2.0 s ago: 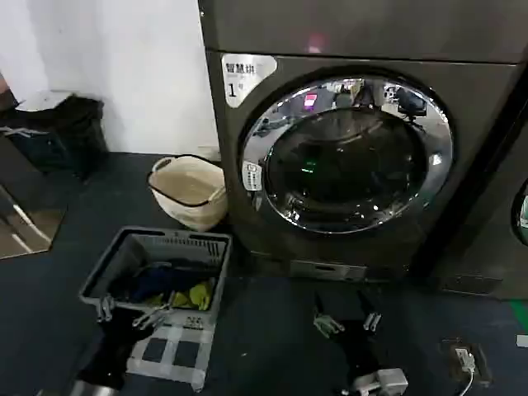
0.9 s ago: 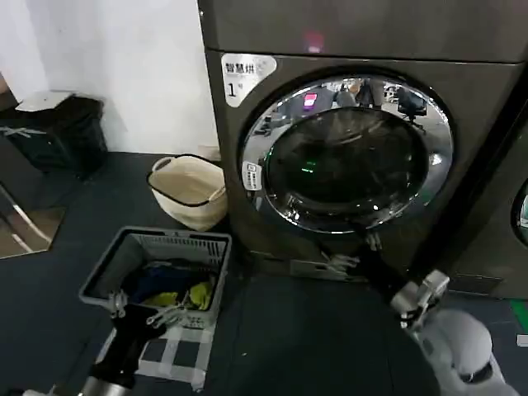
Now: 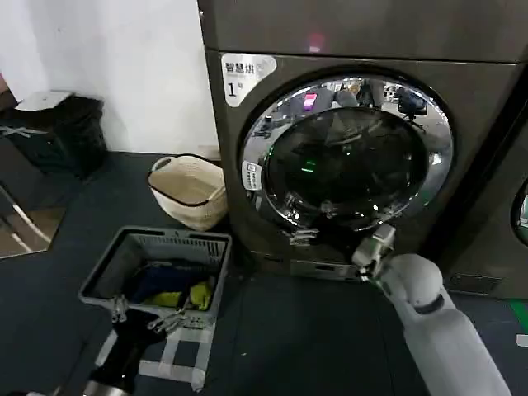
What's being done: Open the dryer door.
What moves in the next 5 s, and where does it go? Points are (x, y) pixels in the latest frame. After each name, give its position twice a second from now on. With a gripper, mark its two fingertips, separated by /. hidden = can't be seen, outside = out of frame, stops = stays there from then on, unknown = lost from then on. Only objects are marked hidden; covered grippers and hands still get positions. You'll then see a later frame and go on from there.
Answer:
round chrome-rimmed glass dryer door: (346, 155) (346, 155) (346, 155) (346, 155) (346, 161) (346, 170) (349, 180) (354, 190) (362, 199) (365, 204) (367, 206)
left gripper: (130, 280)/(189, 297) (128, 280)/(188, 296) (130, 279)/(189, 297) (132, 278)/(192, 297) (123, 274)/(184, 292) (115, 263)/(174, 281) (126, 231)/(172, 247) (148, 204)/(183, 220) (188, 185)/(215, 204) (231, 174)/(253, 194) (270, 182)/(291, 203)
right gripper: (266, 221)/(309, 195) (253, 209)/(289, 179) (245, 197)/(278, 169) (240, 202)/(267, 172) (242, 224)/(261, 186) (248, 250)/(259, 204) (260, 277)/(265, 224) (274, 302)/(277, 245) (292, 324)/(297, 266) (320, 332)/(327, 277) (366, 313)/(372, 266)

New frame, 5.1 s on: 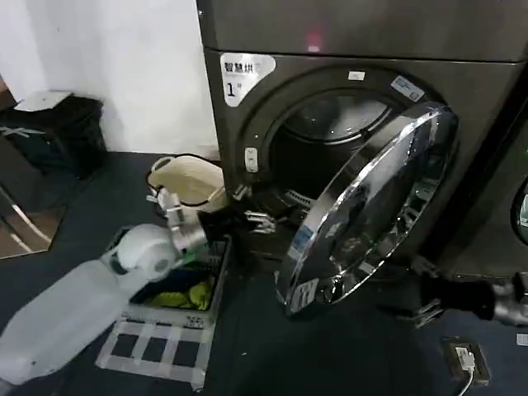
round chrome-rimmed glass dryer door: (367, 206) (369, 208) (391, 227) (424, 249) (468, 260) (491, 259) (510, 255) (521, 246) (524, 242) stops
left gripper: (277, 185)/(298, 206) (299, 200)/(318, 233) (324, 218)/(346, 256) (362, 234)/(383, 271) (414, 250)/(439, 296) (457, 261)/(483, 311) (475, 260)/(503, 310) (457, 243)/(487, 285) (448, 227)/(481, 265) (448, 208)/(493, 249) (414, 184)/(457, 229)
right gripper: (376, 308)/(382, 263) (473, 266)/(495, 233) outside outside outside outside outside outside outside outside outside

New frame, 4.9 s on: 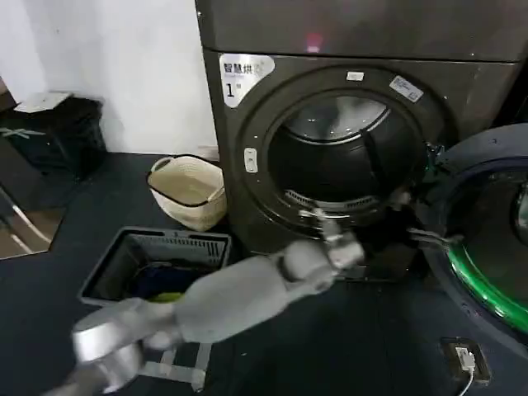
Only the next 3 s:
left gripper: (426, 186)/(469, 232) (365, 177)/(408, 219) (286, 212)/(309, 253) (223, 225)/(229, 265) (163, 233)/(153, 271) (129, 235)/(120, 276) (116, 235)/(112, 273)

